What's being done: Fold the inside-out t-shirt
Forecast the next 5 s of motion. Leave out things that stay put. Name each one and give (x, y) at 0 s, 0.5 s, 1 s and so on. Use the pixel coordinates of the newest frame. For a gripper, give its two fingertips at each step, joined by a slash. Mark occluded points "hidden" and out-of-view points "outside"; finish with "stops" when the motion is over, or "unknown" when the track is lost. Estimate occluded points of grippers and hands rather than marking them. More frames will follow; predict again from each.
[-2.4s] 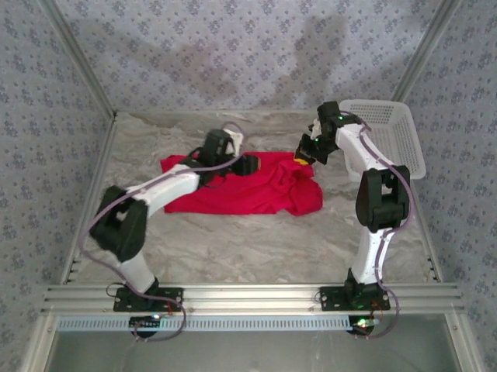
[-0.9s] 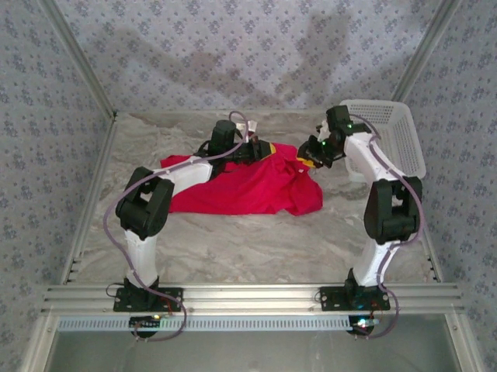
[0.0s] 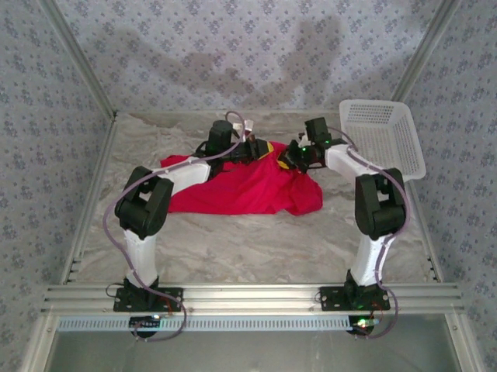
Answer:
robot's left gripper: (272, 148)/(272, 148) (265, 154)/(265, 154) (264, 155)/(264, 155) (264, 156)/(264, 156) (270, 146)/(270, 146) (269, 146)/(269, 146) (270, 147)/(270, 147) (270, 149)/(270, 149) (269, 150)/(269, 150) (270, 149)/(270, 149) (200, 152)/(211, 148)
robot's right gripper: (278, 161)/(279, 162) (296, 155)/(296, 156) (278, 167)/(292, 175) (282, 171)/(283, 172) (289, 141)/(290, 141) (304, 133)/(310, 139) (290, 158)/(295, 160) (284, 172)/(294, 176) (292, 162)/(292, 162) (295, 134)/(296, 134) (295, 131)/(309, 139)

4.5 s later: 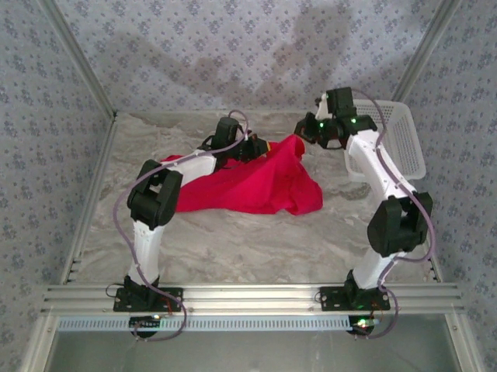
red t-shirt: (245, 180) (241, 181) (241, 181) (241, 181) (242, 181) (243, 173) (243, 166) (242, 165) (248, 184) (248, 198) (250, 195)
robot's left gripper: (269, 149)/(270, 148) (199, 153)/(210, 148) (162, 212)/(172, 207) (164, 213)/(171, 208) (168, 206)/(168, 206) (157, 176)/(157, 176) (126, 116)/(126, 116) (92, 83)/(92, 83) (147, 116)/(152, 113) (148, 168)/(159, 161) (180, 201)/(188, 195)
robot's right gripper: (295, 133)/(296, 133) (295, 132)/(309, 140) (282, 165)/(296, 170) (280, 169)/(295, 175) (279, 176)/(295, 181) (289, 154)/(289, 154) (322, 95)/(323, 95) (364, 78)/(365, 78) (306, 92)/(313, 95) (281, 151)/(297, 155) (276, 186)/(291, 191)

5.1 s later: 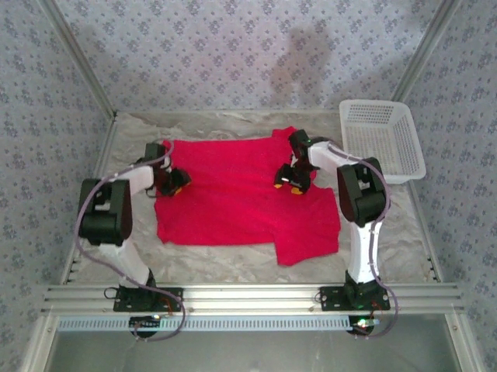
red t-shirt: (250, 195) (250, 162) (250, 162) (250, 162) (250, 162) (250, 162) (251, 161) (250, 159) (240, 151) (253, 159) (259, 164)
robot's left gripper: (181, 189)/(188, 183) (171, 159)/(178, 154) (164, 189)/(173, 185) (162, 199)/(169, 197) (155, 194)/(161, 192) (159, 194)/(162, 193) (161, 178)/(161, 178) (163, 179)/(163, 179) (131, 133)/(131, 133) (163, 155)/(163, 155) (163, 166)/(170, 159)
robot's right gripper: (279, 186)/(293, 191) (280, 151)/(294, 158) (276, 153)/(292, 159) (274, 157)/(290, 163) (273, 158)/(289, 164) (273, 158)/(289, 164) (289, 205)/(307, 208) (291, 213)/(297, 214) (335, 138)/(336, 138) (331, 152)/(332, 152) (323, 154)/(323, 155)

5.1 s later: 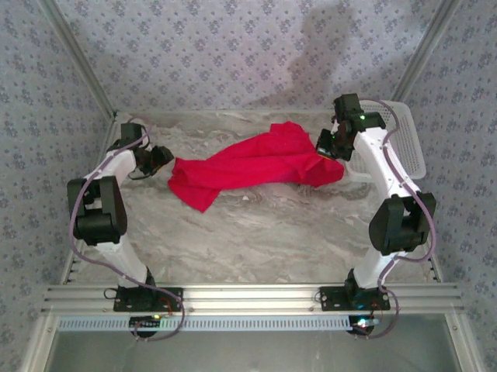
red t-shirt: (259, 164) (259, 164) (246, 149) (234, 133) (232, 131) (232, 131) (241, 94) (250, 102) (248, 164) (239, 189) (240, 189)
robot's left gripper: (163, 166)/(171, 159) (178, 163)/(189, 159) (176, 166)/(176, 166) (146, 116)/(146, 116) (78, 57)/(78, 57) (62, 46)/(62, 46) (113, 47)/(113, 47) (125, 57)/(125, 57) (156, 205)/(156, 205) (142, 214)/(146, 208) (157, 176)/(162, 172)
robot's right gripper: (322, 154)/(323, 154) (319, 153)/(319, 153) (318, 152)/(319, 153) (330, 112)/(331, 113) (354, 75)/(355, 75) (382, 63)/(383, 63) (362, 42)/(362, 42) (350, 83)/(350, 83) (310, 224)/(310, 224) (309, 220)/(323, 232) (291, 162)/(304, 170)

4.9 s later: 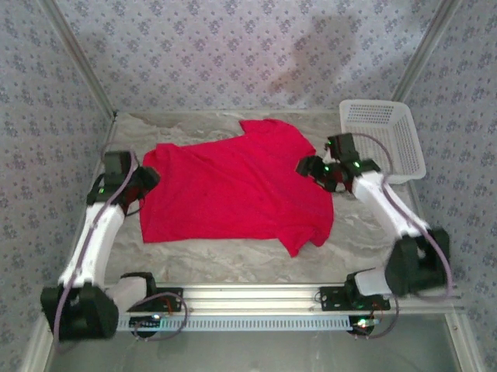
red t-shirt: (240, 189) (240, 187) (241, 184) (241, 184) (241, 184) (241, 182) (241, 178) (241, 178) (240, 179) (241, 183) (242, 188)
robot's left gripper: (149, 182)/(154, 177) (176, 161)/(179, 158) (159, 145)/(165, 139) (156, 136)/(162, 129) (164, 138)/(166, 136) (162, 121)/(162, 121) (147, 122)/(149, 114) (159, 149)/(163, 144) (184, 157)/(188, 152) (166, 180)/(172, 175) (165, 149)/(172, 144)
robot's right gripper: (299, 171)/(314, 180) (277, 145)/(287, 152) (297, 137)/(308, 144) (253, 138)/(266, 143) (242, 152)/(255, 156) (245, 173)/(258, 175) (243, 174)/(256, 176) (253, 161)/(268, 166) (264, 148)/(277, 153) (287, 148)/(299, 155) (258, 148)/(271, 153)

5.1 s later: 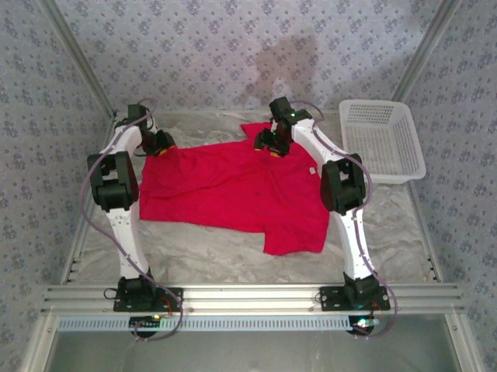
red t-shirt: (242, 188) (242, 188) (246, 182) (239, 181) (239, 181) (238, 180) (236, 180) (236, 180) (236, 180) (236, 180) (243, 178)
robot's left gripper: (166, 150)/(172, 146) (172, 146)/(172, 146) (151, 128)/(151, 128) (148, 126)/(148, 126) (155, 129)/(155, 129) (138, 126)/(138, 126) (139, 150)/(144, 144) (143, 200)/(151, 194) (138, 205)/(147, 198) (144, 200)/(145, 199) (134, 188)/(134, 188)
robot's right gripper: (258, 149)/(271, 153) (261, 147)/(274, 153) (290, 138)/(301, 146) (281, 140)/(294, 148) (297, 162)/(310, 166) (298, 163)/(304, 165) (294, 157)/(303, 160) (279, 162)/(289, 165) (275, 162)/(286, 164) (277, 159)/(288, 162) (292, 153)/(304, 157)

